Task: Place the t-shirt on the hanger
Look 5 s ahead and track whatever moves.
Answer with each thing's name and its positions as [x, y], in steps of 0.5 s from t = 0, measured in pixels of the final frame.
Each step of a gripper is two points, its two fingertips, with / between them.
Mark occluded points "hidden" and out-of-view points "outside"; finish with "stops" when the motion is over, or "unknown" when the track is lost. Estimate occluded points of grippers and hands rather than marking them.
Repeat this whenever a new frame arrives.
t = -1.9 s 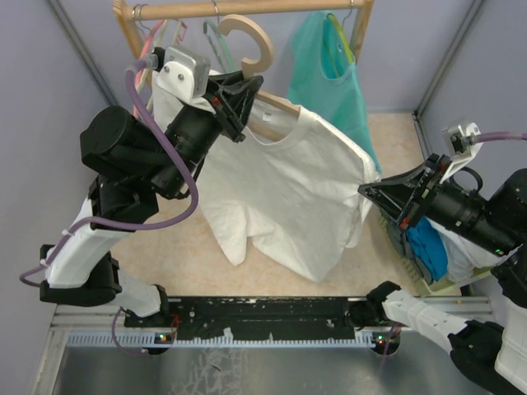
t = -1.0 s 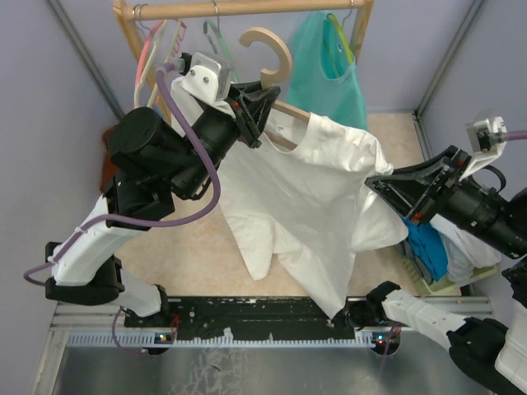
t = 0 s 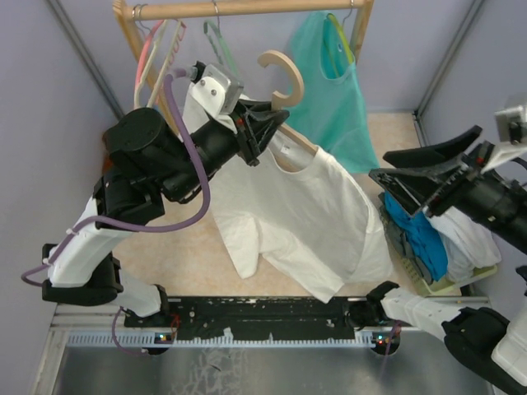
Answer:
white t-shirt: [293, 200] [299, 207] [304, 213] [306, 214] [308, 215] [310, 217] [332, 191] [363, 158] [381, 150] [354, 161] [327, 161]
wooden hanger: [276, 132] [285, 138] [295, 144] [303, 148] [307, 150] [309, 154] [352, 137] [406, 112] [416, 94] [364, 87] [318, 83]
mint green hanger: [224, 58] [224, 58] [225, 59] [226, 59] [226, 60] [226, 61] [227, 61] [229, 62] stops
robot's left gripper: [283, 106]/[289, 111] [294, 113]/[299, 117] [304, 119]/[309, 123] [312, 123]/[317, 127] [318, 125]/[323, 129] [319, 125]/[328, 133] [231, 111]/[250, 122] [205, 117]/[223, 126] [198, 120]/[216, 128] [213, 125]/[231, 134] [211, 131]/[229, 140]
robot's right gripper: [369, 166]/[381, 152] [337, 164]/[344, 155] [346, 169]/[355, 159] [348, 174]/[356, 165] [339, 180]/[345, 174] [341, 177]/[342, 177] [361, 180]/[362, 179] [448, 156]/[448, 156] [432, 150]/[433, 150] [393, 141]/[394, 141] [332, 108]/[333, 107]

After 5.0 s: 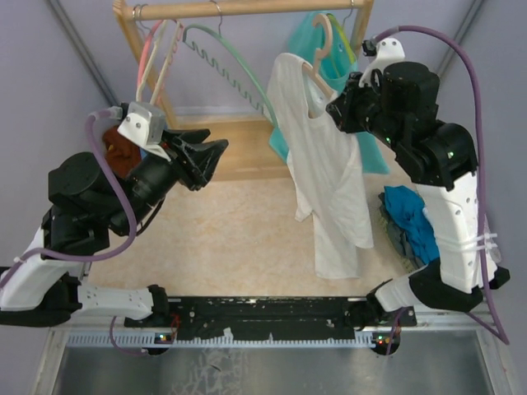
white t-shirt: [324, 160] [308, 124] [305, 125] [308, 123] [310, 124] stops
wooden hanger: [315, 82] [306, 42] [305, 45] [310, 41] [312, 43] [314, 48] stops
robot's left gripper: [212, 131]/[229, 140] [209, 135]/[226, 145] [220, 146]/[236, 155] [223, 147]/[239, 157] [226, 149]/[242, 159] [248, 174]/[263, 183] [263, 192]/[276, 196] [274, 170]/[282, 173] [282, 140]/[288, 141] [289, 144]/[293, 145] [296, 132]/[296, 132]
robot's right gripper: [331, 105]/[331, 105] [318, 66]/[319, 66] [314, 71]/[315, 71] [320, 71]/[321, 71] [309, 74]/[327, 73] [330, 86]/[366, 84] [350, 171]/[381, 167] [345, 198]/[372, 193] [338, 197]/[367, 193] [333, 201]/[362, 198] [331, 201]/[360, 198]

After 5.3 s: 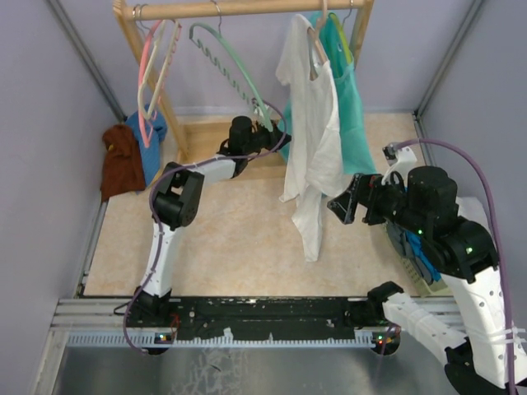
white t-shirt: [311, 128] [311, 128] [312, 128] [312, 128] [309, 128] [299, 121] [291, 120] [288, 120] stops
mint green hanger: [232, 65] [232, 65] [232, 65] [232, 65] [232, 65] [232, 65] [231, 66] [230, 70] [229, 74] [225, 72] [223, 74]
robot's left gripper: [290, 136]/[291, 137] [286, 142]/[289, 143] [292, 142]/[295, 143] [293, 156]/[295, 157] [296, 148]/[296, 148] [275, 109]/[275, 109] [268, 95]/[268, 95] [264, 137]/[269, 137] [246, 148]/[261, 150] [230, 178]/[251, 180] [214, 196]/[234, 198]
robot's right gripper: [329, 201]/[357, 198] [324, 199]/[352, 196] [322, 199]/[349, 196] [321, 199]/[348, 196] [322, 201]/[349, 198] [320, 202]/[347, 199] [319, 203]/[345, 201] [317, 200]/[343, 198] [319, 214]/[342, 211] [319, 215]/[342, 214] [323, 206]/[349, 208]

